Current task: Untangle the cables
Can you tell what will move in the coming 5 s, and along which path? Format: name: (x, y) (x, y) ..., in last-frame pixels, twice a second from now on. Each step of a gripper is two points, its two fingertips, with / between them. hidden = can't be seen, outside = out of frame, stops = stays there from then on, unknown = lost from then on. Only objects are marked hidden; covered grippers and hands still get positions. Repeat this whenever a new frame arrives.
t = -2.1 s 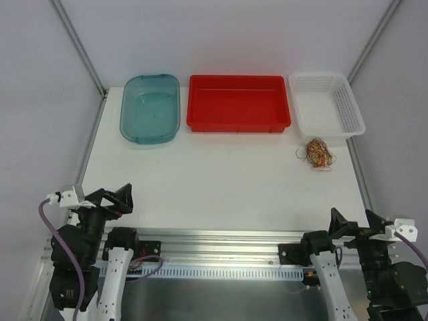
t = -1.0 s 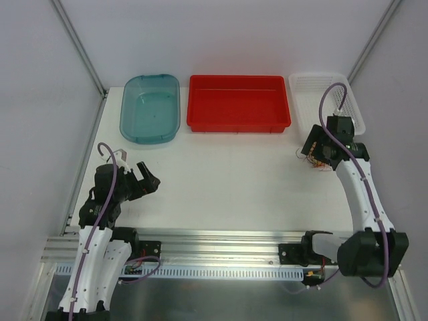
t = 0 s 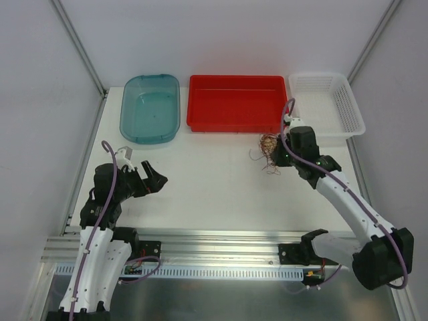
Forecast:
tangled cable bundle: (269, 149) (249, 167) (237, 186) (225, 205) (225, 205) (229, 199) (242, 183) (254, 173) (243, 185) (234, 192) (234, 192)
thin yellow cable: (270, 146) (249, 165) (237, 185) (224, 204) (224, 205) (229, 198) (230, 180) (221, 171) (210, 189) (207, 197) (206, 197)
thin dark red cable: (269, 149) (249, 167) (238, 186) (226, 205) (226, 205) (232, 200) (247, 184) (260, 174) (250, 185) (241, 192) (241, 192)
thin yellow cable: (270, 147) (250, 166) (237, 185) (225, 205) (225, 205) (230, 199) (245, 183) (256, 173) (245, 185) (235, 192) (235, 192)
robot's left gripper: (147, 182)/(166, 178) (169, 190)/(185, 188) (204, 180)/(222, 182) (210, 189)/(223, 192) (215, 195)/(217, 196) (213, 186)/(214, 186) (164, 155)/(165, 155) (124, 161)/(125, 161) (148, 180)/(149, 180) (156, 177)/(156, 177) (154, 176)/(155, 176)
robot's right gripper: (273, 156)/(273, 156) (237, 196)/(246, 189) (244, 192)/(256, 187) (241, 198)/(253, 195) (233, 202)/(245, 199) (233, 207)/(233, 207) (270, 185)/(270, 185) (310, 159)/(310, 159) (285, 186)/(301, 187) (229, 177)/(243, 168) (198, 189)/(207, 182)

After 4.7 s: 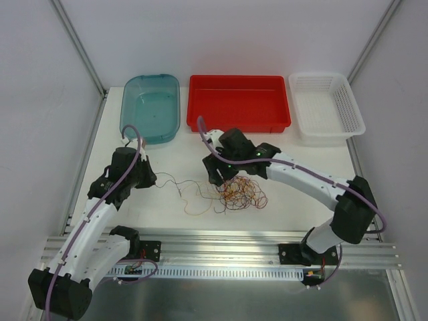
tangled cable bundle: (234, 192) (234, 192) (243, 192) (242, 189) (241, 190) (240, 191) (240, 191) (203, 176) (208, 175) (193, 174) (175, 176)
thin yellow cable: (207, 197) (206, 197) (217, 191) (224, 184) (219, 193) (217, 196) (223, 190) (221, 175) (258, 177) (315, 149) (308, 134)
thin dark red cable: (241, 192) (241, 192) (249, 193) (247, 189) (244, 191) (243, 192) (242, 191) (205, 175) (210, 174) (197, 173) (179, 175)
thin yellow cable: (235, 192) (235, 192) (245, 191) (244, 188) (242, 190) (241, 191) (240, 191) (204, 176) (210, 175) (194, 174) (176, 176)
robot's left gripper: (155, 177)/(156, 176) (154, 176)/(155, 176) (146, 175)/(147, 174) (160, 171)/(161, 171) (164, 177)/(165, 177) (165, 177)/(166, 177) (163, 177)/(164, 176) (150, 175)/(151, 175) (139, 175)/(140, 175) (107, 166)/(108, 165) (117, 165)/(118, 165)
robot's right gripper: (211, 181)/(222, 171) (194, 190)/(202, 185) (216, 179)/(216, 179) (238, 171)/(241, 170) (212, 189)/(222, 182) (189, 197)/(198, 190) (200, 188)/(200, 188) (248, 159)/(248, 159) (307, 164)/(307, 164) (339, 141)/(339, 141) (340, 100)/(340, 100)

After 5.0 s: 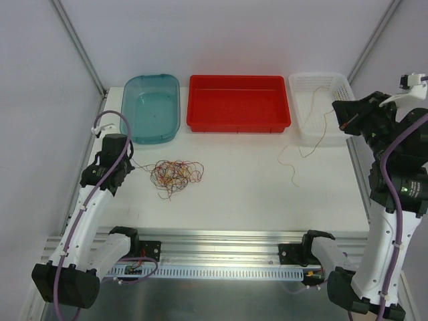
tangled cable bundle: (174, 176) (174, 176) (174, 177) (174, 177) (174, 177) (174, 177) (177, 177) (196, 187) (206, 193) stops
thin yellow cable: (307, 133) (290, 148) (294, 128) (309, 104) (319, 101) (319, 111) (319, 116) stops
thin dark red cable: (178, 175) (178, 175) (178, 175) (178, 175) (178, 175) (178, 175) (181, 176) (201, 186) (211, 193) stops
thin yellow cable: (175, 176) (175, 176) (175, 176) (175, 176) (175, 176) (175, 176) (178, 176) (198, 187) (209, 193) stops
robot's left gripper: (120, 165)/(122, 165) (148, 172)/(168, 172) (146, 171)/(168, 169) (143, 174)/(166, 172) (144, 176)/(166, 173) (146, 179)/(168, 175) (159, 176)/(177, 171) (200, 194)/(202, 195) stops
robot's right gripper: (336, 102)/(336, 102) (301, 126)/(301, 126) (304, 101)/(304, 101) (320, 63)/(320, 63) (329, 66)/(341, 71) (282, 105)/(303, 108) (231, 174)/(249, 169) (232, 185)/(250, 179) (232, 193)/(244, 189) (224, 189)/(236, 181) (223, 192)/(225, 189)

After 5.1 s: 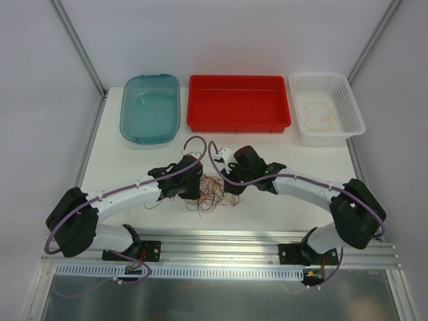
tangled cable bundle: (205, 193) (198, 188) (189, 186) (182, 189) (173, 181) (178, 184) (180, 186) (181, 187) (181, 187) (185, 193) (185, 194)
thin dark red cable: (211, 192) (214, 184) (215, 182) (218, 187) (216, 180) (202, 173) (198, 173) (203, 173) (222, 159) (250, 149) (295, 140)
thin yellow cable: (210, 192) (213, 185) (216, 183) (221, 189) (218, 182) (214, 182) (210, 181) (208, 181) (208, 181) (216, 195) (216, 196)
robot's left gripper: (198, 195)/(200, 196) (183, 192)/(185, 192) (171, 190)/(172, 189) (161, 193)/(162, 192) (148, 182)/(149, 182) (161, 188)/(162, 188) (164, 192)/(165, 192) (166, 192)/(168, 192) (166, 193)/(167, 192) (168, 190)/(169, 190) (159, 196)/(167, 194)
robot's right gripper: (224, 190)/(225, 189) (245, 178)/(245, 178) (269, 170)/(269, 170) (292, 190)/(292, 190) (301, 177)/(301, 178) (276, 181)/(289, 183) (240, 172)/(253, 169) (218, 161)/(227, 160) (257, 128)/(257, 128) (332, 106)/(332, 106) (358, 74)/(358, 74)

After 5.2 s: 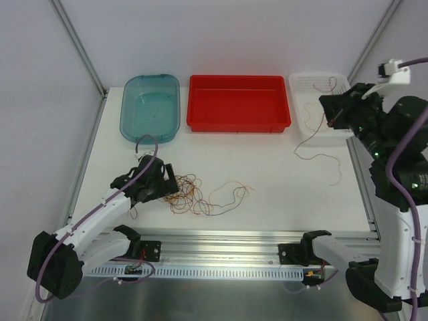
thin dark red cable: (319, 136) (278, 148) (257, 157) (251, 150) (211, 130) (173, 94) (159, 95) (151, 101) (152, 110) stops
robot's left gripper: (156, 195)/(178, 188) (184, 168)/(205, 172) (235, 171)/(252, 189) (248, 175)/(248, 176) (220, 121)/(221, 121) (181, 61)/(183, 61) (150, 37)/(151, 37) (158, 83)/(158, 83) (150, 100)/(168, 96) (171, 151)/(192, 148) (163, 179)/(186, 176)
robot's right gripper: (323, 96)/(323, 96) (284, 130)/(284, 130) (263, 141)/(263, 141) (269, 148)/(269, 148) (270, 183)/(290, 178) (265, 205)/(282, 199) (263, 208)/(279, 201) (262, 208)/(279, 202) (260, 209)/(276, 204) (246, 206)/(263, 198) (225, 186)/(243, 180)

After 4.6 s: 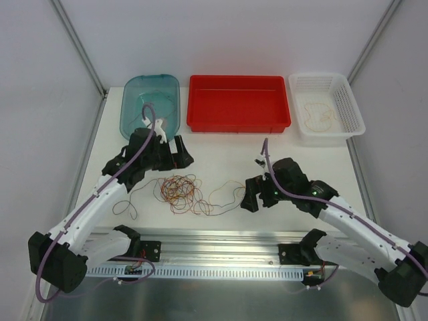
thin yellow cable: (215, 194) (215, 194) (215, 194) (214, 194) (231, 180) (270, 156) (327, 146) (338, 138) (329, 124) (320, 111) (318, 115)
robot's left gripper: (171, 161)/(192, 159) (163, 180)/(185, 177) (162, 186)/(182, 183) (164, 189)/(179, 187) (165, 193)/(174, 192) (165, 195)/(173, 194) (160, 194)/(171, 192) (156, 165)/(181, 163) (139, 167)/(165, 168) (135, 168)/(161, 169) (136, 169)/(162, 171)
robot's right gripper: (241, 205)/(259, 197) (223, 184)/(242, 180) (218, 178)/(233, 180) (225, 182)/(229, 182) (242, 163)/(242, 163) (316, 120)/(316, 120) (353, 115)/(353, 115) (340, 100)/(340, 100) (346, 66)/(346, 66) (337, 71)/(338, 72) (306, 92)/(326, 98)

